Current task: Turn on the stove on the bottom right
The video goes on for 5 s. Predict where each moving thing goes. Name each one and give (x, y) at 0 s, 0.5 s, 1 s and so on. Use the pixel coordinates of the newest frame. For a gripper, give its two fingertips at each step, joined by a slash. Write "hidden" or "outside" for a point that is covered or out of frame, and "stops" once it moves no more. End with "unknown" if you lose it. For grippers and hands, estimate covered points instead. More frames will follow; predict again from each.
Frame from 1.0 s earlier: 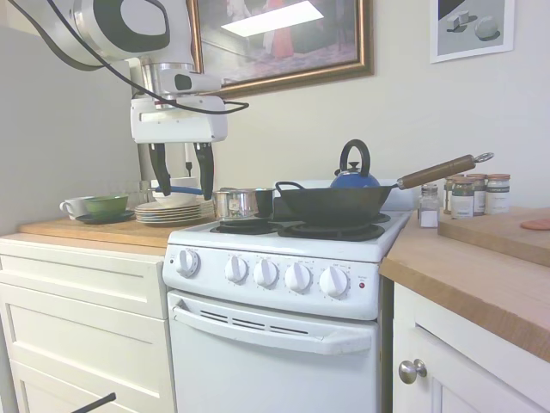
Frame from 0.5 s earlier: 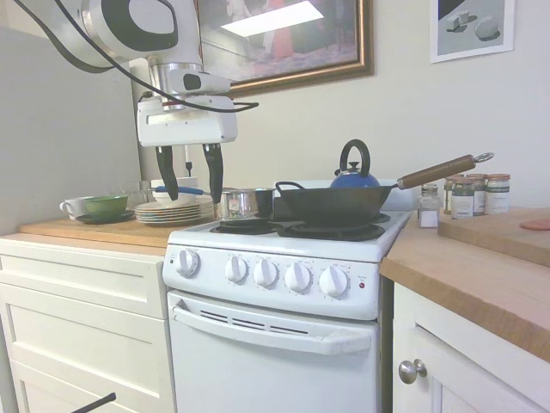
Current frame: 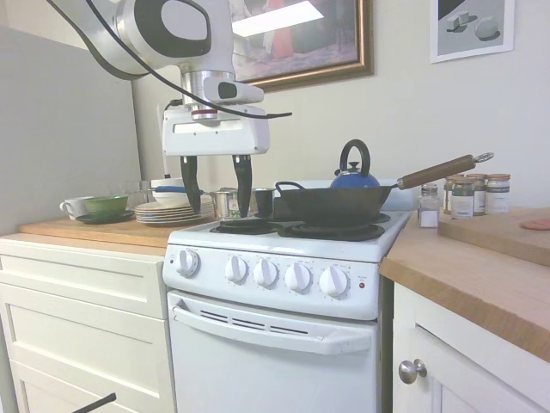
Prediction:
gripper: (246, 213)/(209, 209) (283, 230)/(244, 226) (290, 244)/(251, 239) (290, 253)/(261, 248) (297, 257)/(283, 255) (310, 266)/(310, 266) (322, 269)/(322, 269) (328, 270)/(328, 270) (337, 271)/(337, 271) (336, 268)/(336, 268) (333, 266)/(333, 266)

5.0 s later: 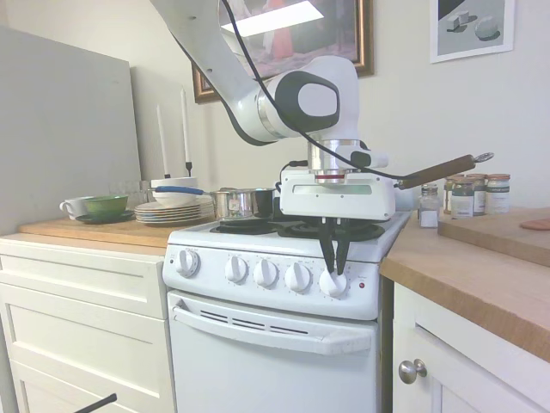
gripper: (333, 266)/(333, 266) (323, 266)/(323, 266) (323, 266)/(323, 266) (319, 271)/(319, 271) (317, 285)/(317, 285) (319, 289)/(319, 289) (311, 284)/(311, 284) (280, 250)/(280, 250) (263, 235)/(263, 235) (260, 212)/(247, 211) (266, 212)/(238, 209)

